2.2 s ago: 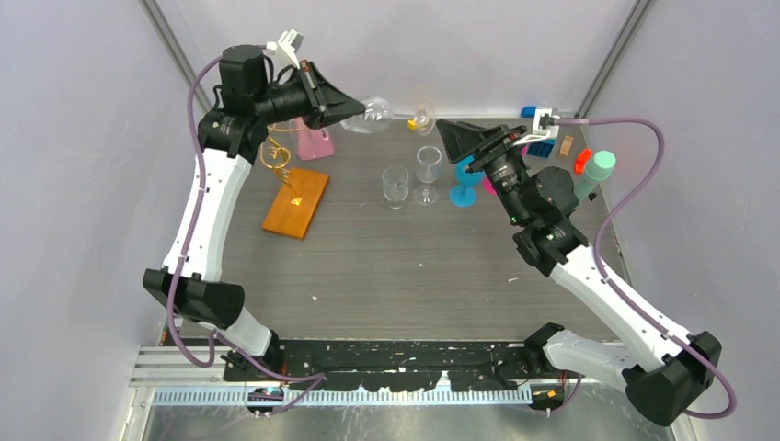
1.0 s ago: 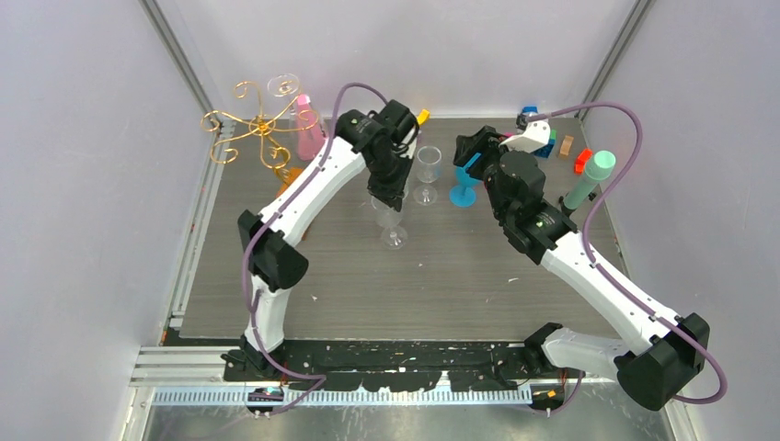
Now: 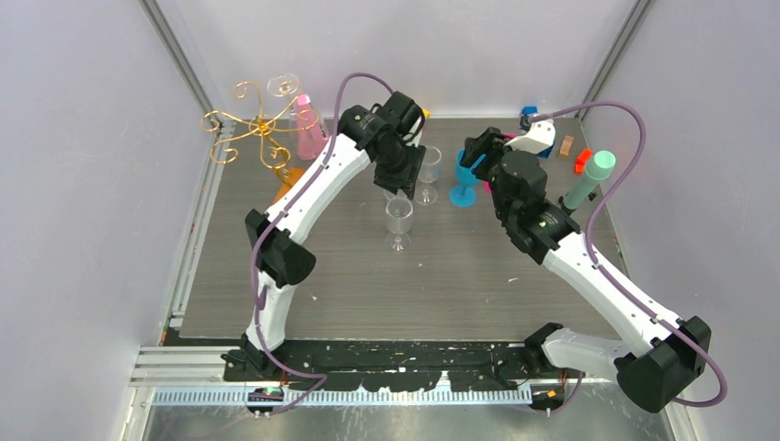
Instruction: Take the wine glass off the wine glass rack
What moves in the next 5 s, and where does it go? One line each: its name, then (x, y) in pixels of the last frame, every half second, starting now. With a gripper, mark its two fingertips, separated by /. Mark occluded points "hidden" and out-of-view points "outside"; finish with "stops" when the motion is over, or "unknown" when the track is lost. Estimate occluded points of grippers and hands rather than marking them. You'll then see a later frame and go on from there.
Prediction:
tall clear flute glass: (284, 102) (284, 102) (284, 102) (284, 102) (284, 102) (284, 102) (285, 102) (291, 99) (297, 96) (280, 91) (276, 65)
robot's left gripper: (398, 193)/(412, 196) (368, 151)/(401, 150) (275, 86)/(304, 69) (259, 94)/(274, 73) (272, 91)/(282, 74) (277, 87)/(280, 81) (275, 80)/(275, 79) (282, 74)/(283, 73) (288, 71)/(288, 70) (265, 69)/(266, 68) (260, 36)/(260, 35)

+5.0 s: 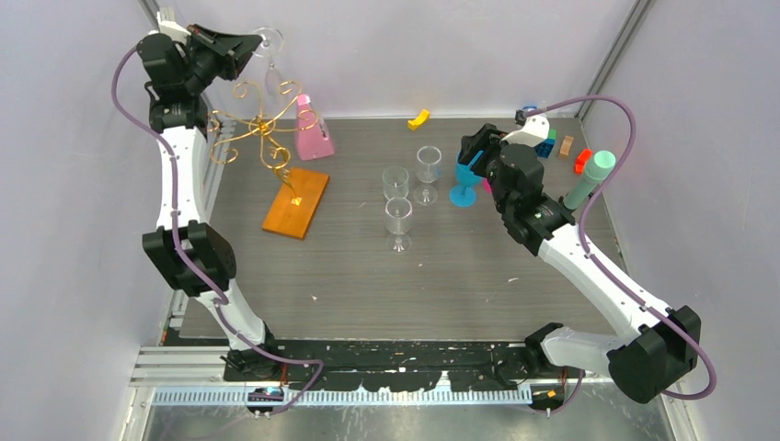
tall clear flute glass: (272, 66) (325, 50) (398, 89) (413, 112) (410, 114) (420, 97) (445, 79) (452, 72) (451, 72) (446, 74) (443, 79)
robot's left gripper: (259, 39)/(259, 38) (306, 25)/(306, 24) (385, 56)/(385, 55) (403, 78)/(403, 77) (401, 77)/(401, 75) (396, 88)/(399, 72) (391, 112)/(396, 93) (399, 83)/(396, 69) (400, 77)/(394, 61) (400, 79)/(396, 69) (401, 80)/(401, 79)
robot's right gripper: (466, 138)/(489, 145) (456, 137)/(481, 143) (406, 121)/(429, 108) (399, 109)/(416, 94) (400, 100)/(401, 99) (421, 77)/(423, 77) (464, 55)/(465, 56) (473, 50)/(473, 52) (469, 53)/(469, 55) (461, 57)/(461, 59) (457, 59)/(458, 66)

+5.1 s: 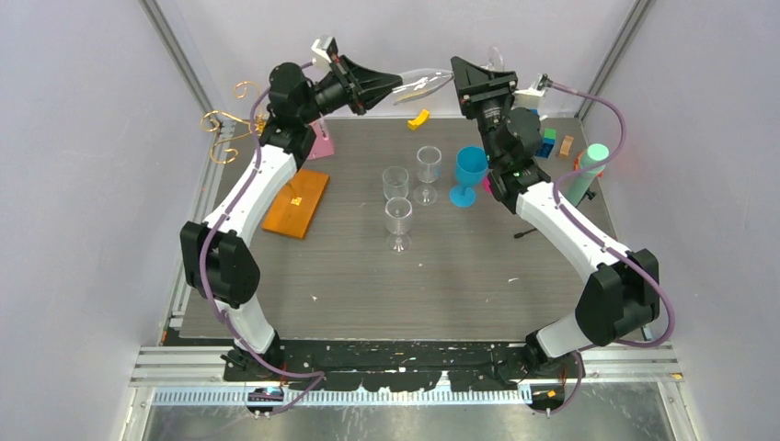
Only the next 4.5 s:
tall clear flute glass: (442, 79) (435, 86) (451, 139) (440, 192) (428, 210) (431, 216) (438, 225) (443, 231) stops
robot's left gripper: (401, 80)/(401, 79) (399, 83)/(399, 83) (423, 128)/(423, 128) (437, 184)/(438, 184) (434, 208)/(435, 209) (433, 212)/(438, 216) (432, 202)/(452, 215) (433, 191)/(459, 207) (409, 157)/(443, 178) (315, 142)/(363, 160)
robot's right gripper: (453, 60)/(455, 70) (466, 77)/(479, 88) (495, 91)/(517, 100) (496, 96)/(519, 106) (501, 90)/(525, 100) (503, 90)/(527, 100) (508, 89)/(531, 100) (509, 89)/(533, 100) (514, 89)/(537, 100) (553, 99)/(581, 111)

